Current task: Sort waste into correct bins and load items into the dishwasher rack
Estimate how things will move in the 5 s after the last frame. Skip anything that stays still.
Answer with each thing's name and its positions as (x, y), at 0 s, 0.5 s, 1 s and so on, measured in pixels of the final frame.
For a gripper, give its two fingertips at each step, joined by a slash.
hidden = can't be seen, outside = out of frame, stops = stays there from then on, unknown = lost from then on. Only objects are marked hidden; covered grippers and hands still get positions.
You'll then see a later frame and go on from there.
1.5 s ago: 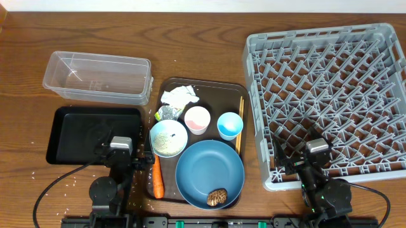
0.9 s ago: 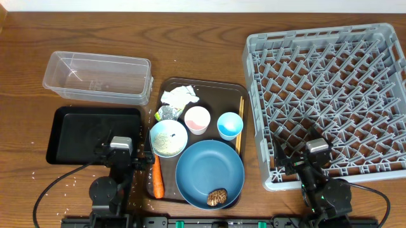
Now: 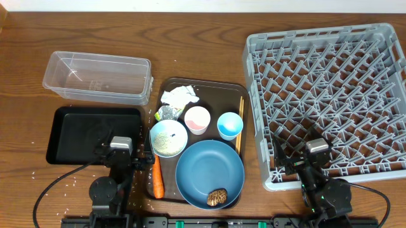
pink cup: (197, 120) (197, 120) (197, 120) (197, 120) (197, 120) (197, 120) (197, 120) (198, 120) (201, 117) (209, 114) (217, 111)
robot's left gripper: (114, 130)/(149, 134) (114, 130)/(149, 134) (114, 130)/(149, 134) (122, 127)/(156, 135) (124, 108)/(160, 121) (161, 79)/(187, 85) (180, 111)/(203, 114) (188, 115)/(193, 116) (194, 112)/(194, 112) (197, 97)/(197, 97) (209, 106)/(209, 106)
robot's right gripper: (275, 136)/(308, 128) (275, 136)/(308, 127) (275, 136)/(308, 128) (270, 137)/(302, 125) (276, 125)/(310, 114) (257, 97)/(288, 93) (290, 96)/(320, 109) (294, 97)/(324, 111) (294, 97)/(324, 112) (250, 89)/(267, 79) (212, 128)/(217, 100)

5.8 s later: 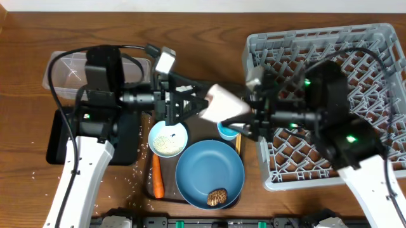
pink cup: (223, 104) (328, 87) (395, 118) (383, 122) (377, 124) (373, 124) (378, 134) (382, 136) (379, 137) (373, 139) (367, 141)
robot's left gripper: (200, 84)/(204, 103) (184, 77)/(189, 94) (184, 78)/(189, 95) (184, 78)/(189, 95) (184, 78)/(189, 95) (184, 78)/(189, 95) (184, 78)/(189, 95) (184, 78)/(189, 95) (184, 78)/(189, 95) (183, 90)/(201, 97) (197, 104)/(221, 114)
robot's right gripper: (225, 118)/(234, 101) (320, 96)/(339, 100) (391, 112)/(396, 131) (386, 116)/(384, 134) (380, 118)/(377, 136) (378, 117)/(374, 134) (383, 128)/(381, 146) (388, 130)/(386, 149) (384, 122)/(381, 144) (356, 89)/(370, 104) (328, 89)/(353, 101)

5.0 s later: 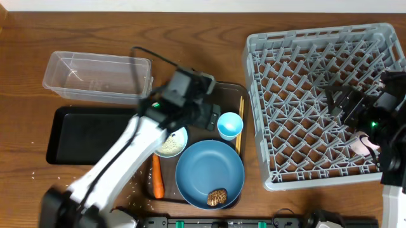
light blue cup: (230, 126) (223, 122) (217, 116) (209, 103) (205, 98) (205, 98) (210, 97) (233, 100) (319, 117) (404, 135) (399, 132)
robot's left gripper: (197, 104)/(221, 114) (216, 120)/(225, 124) (209, 97)/(210, 97) (204, 92)/(205, 93) (205, 96)/(205, 96) (206, 96)/(206, 96) (206, 97)/(206, 97) (196, 82)/(200, 87) (192, 79)/(198, 84) stops
robot's right gripper: (328, 89)/(353, 101) (326, 92)/(351, 106) (300, 96)/(327, 101) (228, 116)/(244, 89) (207, 111)/(218, 83) (208, 115)/(212, 92) (208, 113)/(211, 95) (240, 104)/(249, 90) (361, 104)/(378, 116) outside (405, 124)/outside

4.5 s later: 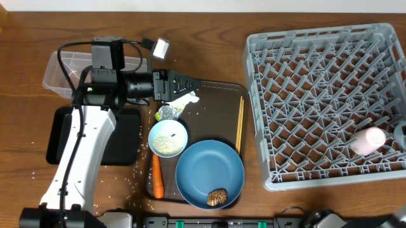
light blue cup: (404, 135) (399, 132) (393, 130) (393, 130) (393, 130) (393, 130) (395, 133) (396, 136) hidden hidden hidden
robot's left gripper: (192, 79)/(198, 84) (192, 80)/(198, 84) (192, 79)/(198, 84) (192, 80)/(198, 84) (192, 81)/(198, 84) (192, 81)/(198, 84) (192, 81)/(198, 84) (192, 81)/(198, 84) (178, 89)/(193, 87) (150, 104)/(175, 103) (170, 100)/(188, 104)
robot's right gripper: outside (405, 124)/outside (400, 106)/(403, 130) (390, 113)/(392, 118) (399, 129)/(399, 129) outside (398, 120)/(398, 120) outside (358, 75)/(371, 86) (288, 88)/(314, 93) (293, 91)/(320, 101)

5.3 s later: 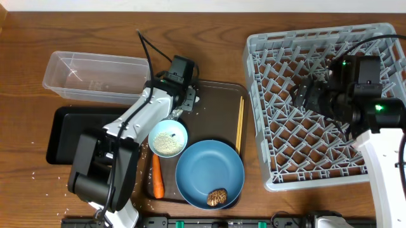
crumpled white napkin: (180, 96) (180, 96) (191, 88) hidden (125, 87) stops
yellow-green foil wrapper: (176, 108) (176, 108) (180, 108) (180, 108) (180, 108) (180, 101) (180, 89) (180, 78) hidden (127, 76) (127, 76)
robot's left gripper: (175, 96)/(191, 100) (183, 102)/(184, 103) (188, 94)/(189, 94) (136, 75)/(136, 75) (135, 86)/(156, 86) (168, 102)/(186, 108) (173, 114)/(174, 114) (163, 90)/(163, 90) (116, 79)/(116, 78) (106, 82)/(123, 67) (120, 132)/(144, 124)

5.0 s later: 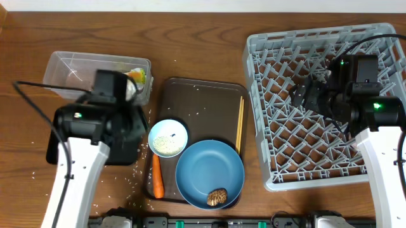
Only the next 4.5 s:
orange carrot: (157, 176) (157, 176) (158, 176) (160, 175) (157, 168) (114, 137) (111, 139) (112, 145) stops
robot's left gripper: (120, 132)/(144, 124) (148, 175)/(169, 170) (158, 180)/(174, 176) (162, 182)/(171, 179) (157, 174)/(166, 170) (117, 138)/(122, 132) (114, 146)/(121, 133) (122, 126)/(142, 113) (157, 136)/(180, 137) (152, 128)/(174, 128)

